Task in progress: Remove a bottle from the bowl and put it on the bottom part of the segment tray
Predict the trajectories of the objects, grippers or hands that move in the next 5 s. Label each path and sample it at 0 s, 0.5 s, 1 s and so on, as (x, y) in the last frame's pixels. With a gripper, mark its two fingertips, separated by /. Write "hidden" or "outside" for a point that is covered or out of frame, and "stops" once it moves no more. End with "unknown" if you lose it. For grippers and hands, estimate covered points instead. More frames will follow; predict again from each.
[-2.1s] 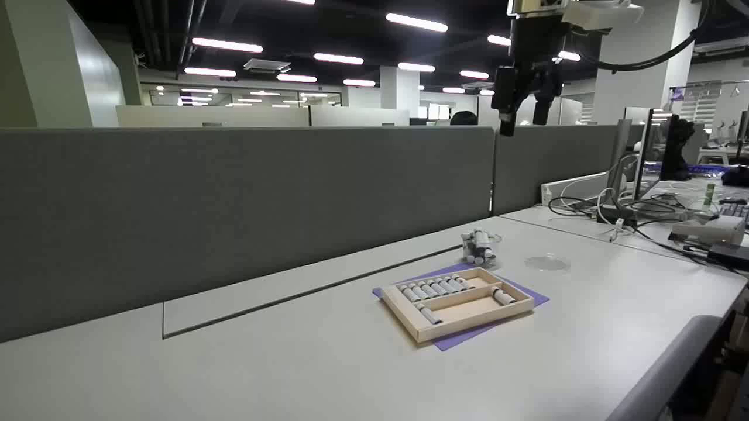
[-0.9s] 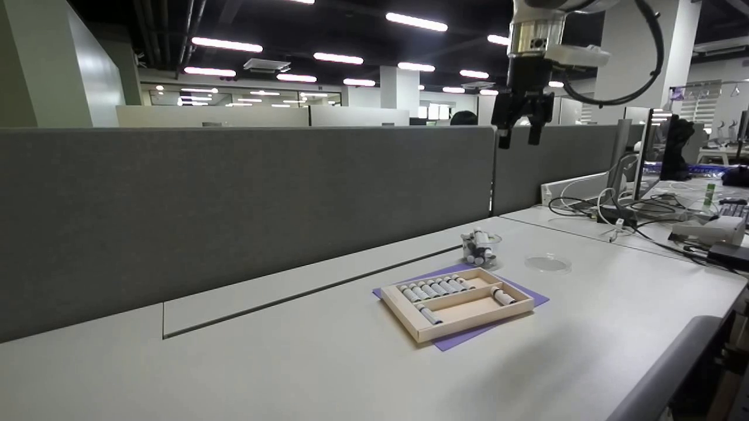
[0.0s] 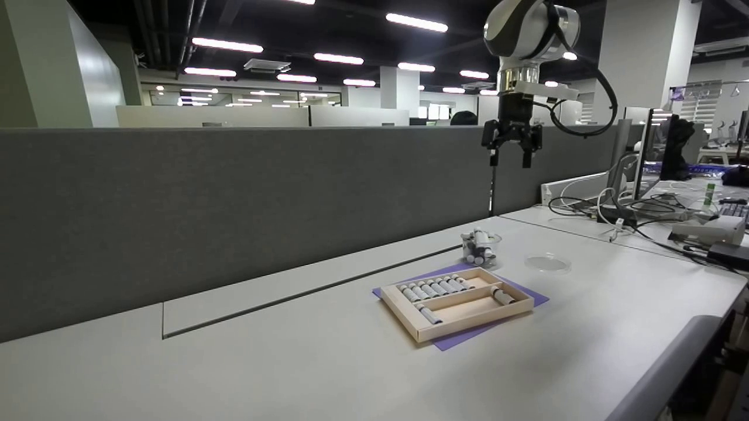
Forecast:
small white bottle: (481, 240) (481, 240) (481, 240) (481, 240) (481, 240) (481, 240) (481, 240) (482, 237) (475, 215) (466, 211) (452, 245)
gripper: (524, 167)/(495, 166) (523, 167)/(494, 166) (512, 165)/(484, 165) (501, 187)/(474, 188) (492, 210)/(467, 212) (493, 225)/(469, 227) (485, 231)/(476, 232) (481, 230)/(477, 230) (475, 205)/(470, 205) (466, 203)/(460, 203) (448, 240)/(443, 241)

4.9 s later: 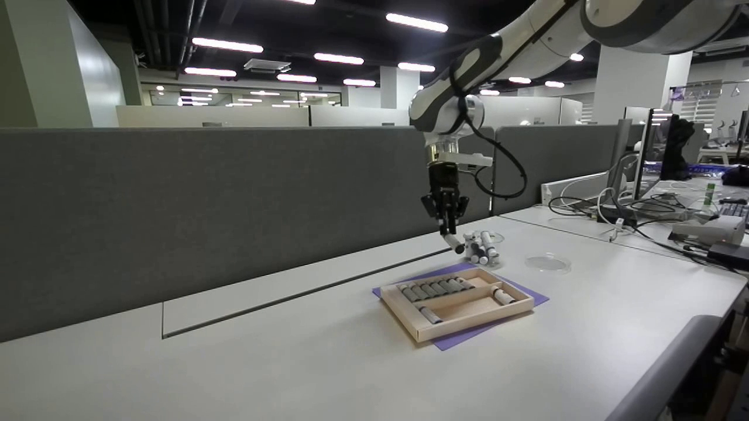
small white bottle: (453, 242) (445, 265) (449, 276) (454, 287) (456, 293) (457, 299) (457, 304) (456, 311) stops
gripper: (451, 236)/(445, 236) (442, 259)/(437, 260) (444, 266)/(438, 266) (448, 279)/(443, 280) (449, 291)/(444, 292) (450, 292)/(445, 294) (450, 294)/(445, 295) (452, 288)/(440, 292) (447, 270)/(440, 272) (444, 269)/(444, 269) (430, 241)/(430, 241)

